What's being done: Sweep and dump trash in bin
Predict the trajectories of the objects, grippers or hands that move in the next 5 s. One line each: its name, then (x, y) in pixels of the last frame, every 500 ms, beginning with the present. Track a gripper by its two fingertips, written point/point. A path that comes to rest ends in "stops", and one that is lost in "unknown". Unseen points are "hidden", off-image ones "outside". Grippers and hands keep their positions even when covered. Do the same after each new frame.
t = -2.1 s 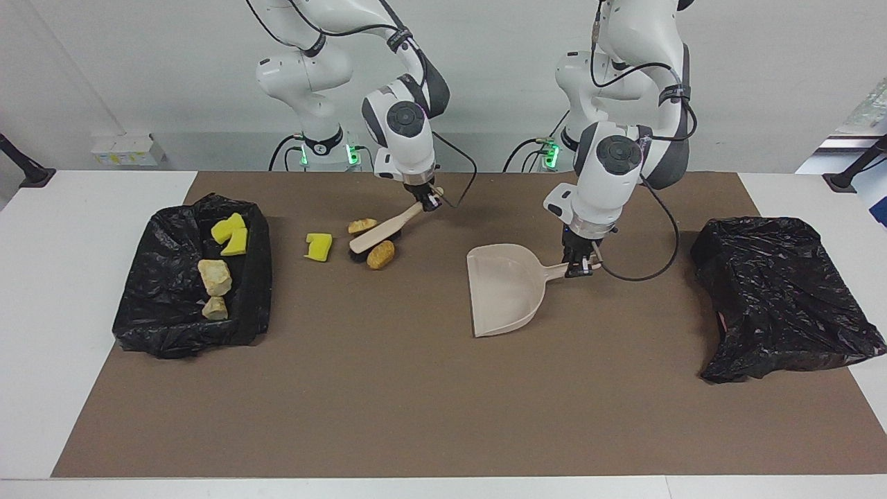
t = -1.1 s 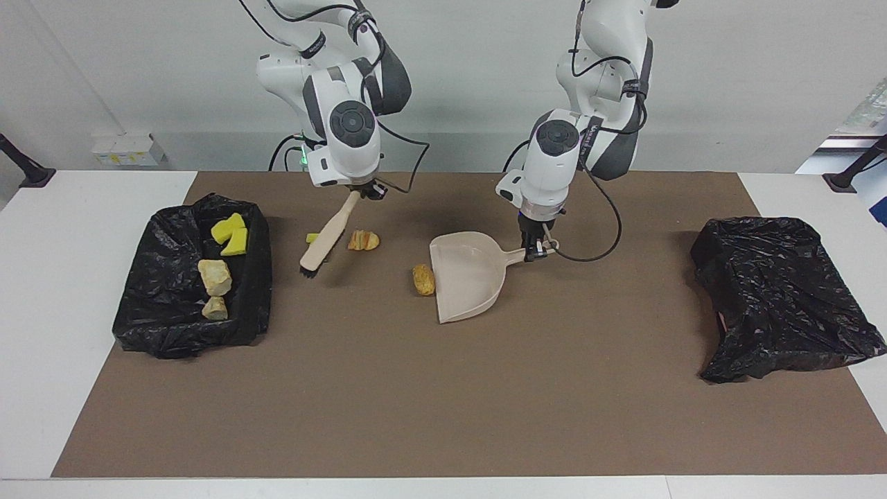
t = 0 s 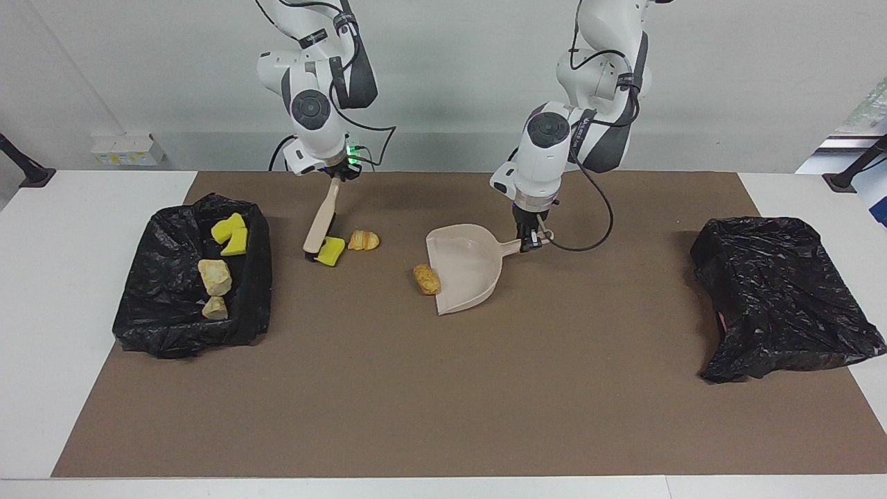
beige hand brush: (323, 219) (363, 222) (434, 223) (405, 229) (366, 220) (367, 212) (389, 224) (443, 226) (404, 250) (393, 271) (420, 258)
yellow sponge piece: (330, 251) (373, 259) (408, 262) (404, 252) (405, 252) (407, 254) (412, 256) (468, 277) (469, 278) (472, 281) (477, 284)
striped croissant piece: (363, 240) (381, 240) (390, 240) (391, 240) (391, 240) (394, 241) (402, 245) (470, 254) stops
golden-brown oval bread roll: (427, 279) (427, 279) (427, 280) (428, 280) (427, 280) (426, 280) (424, 280) (424, 290) (425, 290) (428, 288) (445, 275)
robot's right gripper: (336, 177)/(345, 179) (390, 182)/(399, 182) (444, 178)/(453, 178) (406, 186)/(416, 187) (370, 180)/(379, 183) (380, 174)/(389, 176) (424, 195)/(434, 195) (443, 186)/(453, 186) (393, 214)/(403, 213) (382, 242)/(392, 239) (403, 213)/(412, 209)

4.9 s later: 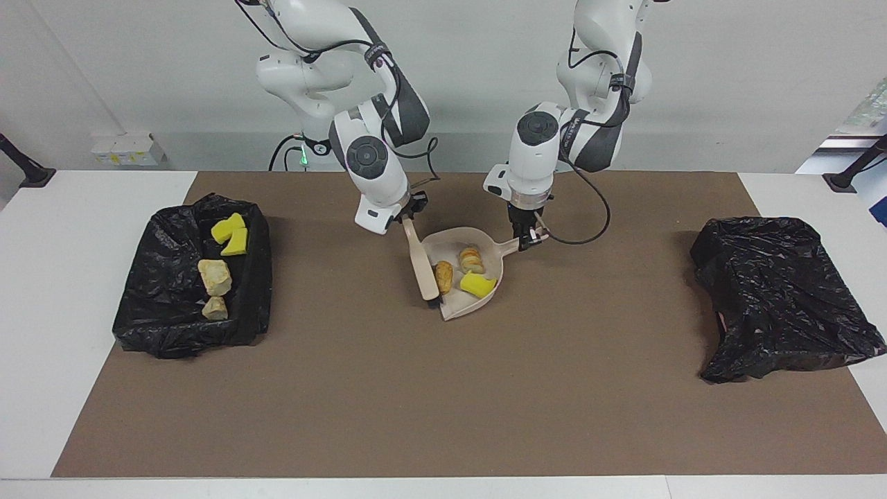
beige hand brush: (420, 261) (423, 244) (418, 235) (442, 196) stops
beige dustpan: (464, 269) (471, 273) (508, 289) (592, 292) (668, 279) (753, 263) (806, 261) (829, 267) (840, 263) (849, 250) (787, 247)
yellow sponge piece: (477, 284) (481, 287) (523, 305) (611, 313) (686, 300) (773, 284) (827, 281) (840, 287) (830, 291) (815, 292) hidden
striped croissant piece: (471, 259) (479, 262) (518, 277) (602, 280) (676, 268) (760, 253) (810, 250) (809, 261) (781, 273) (766, 280) (764, 281)
golden-brown oval bread roll: (443, 276) (459, 269) (496, 285) (580, 286) (654, 272) (735, 258) (781, 256) (776, 269) (751, 282) stops
robot's left gripper: (517, 241)/(522, 250) (524, 244)/(529, 254) (580, 262)/(586, 273) (655, 260)/(663, 271) (740, 250)/(749, 262) (834, 230)/(844, 241) outside outside outside outside (845, 170)/(862, 178)
robot's right gripper: (402, 218)/(411, 215) (402, 202)/(412, 198) (413, 187)/(423, 186) (431, 156)/(440, 155) (439, 163)/(447, 163) (438, 164)/(451, 164) (435, 169)/(457, 168) (387, 207)/(422, 212) (325, 217)/(366, 222) (285, 189)/(330, 198) (271, 168)/(319, 178)

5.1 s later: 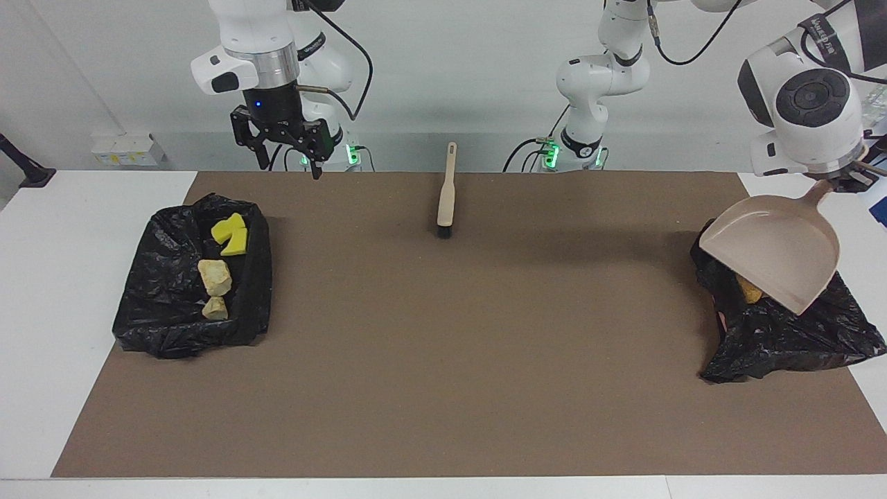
beige dustpan: (775, 247) (726, 270) (663, 286) (592, 298) (546, 309) (483, 325) (456, 333) stops
robot's left gripper: (828, 174)/(845, 182) (738, 200)/(756, 204) (652, 213)/(668, 214) (551, 233)/(565, 233) (467, 261)/(480, 262) (442, 275)/(462, 275) (485, 291)/(525, 287) (582, 298)/(624, 294) (657, 264)/(703, 266) (676, 230)/(723, 232) (676, 188)/(723, 190)
robot's right gripper: (268, 167)/(316, 177) (267, 165)/(316, 174) (248, 161)/(297, 170) (235, 161)/(285, 169) (214, 164)/(265, 173) (206, 163)/(258, 169) (217, 162)/(269, 167) (227, 162)/(278, 166) stops

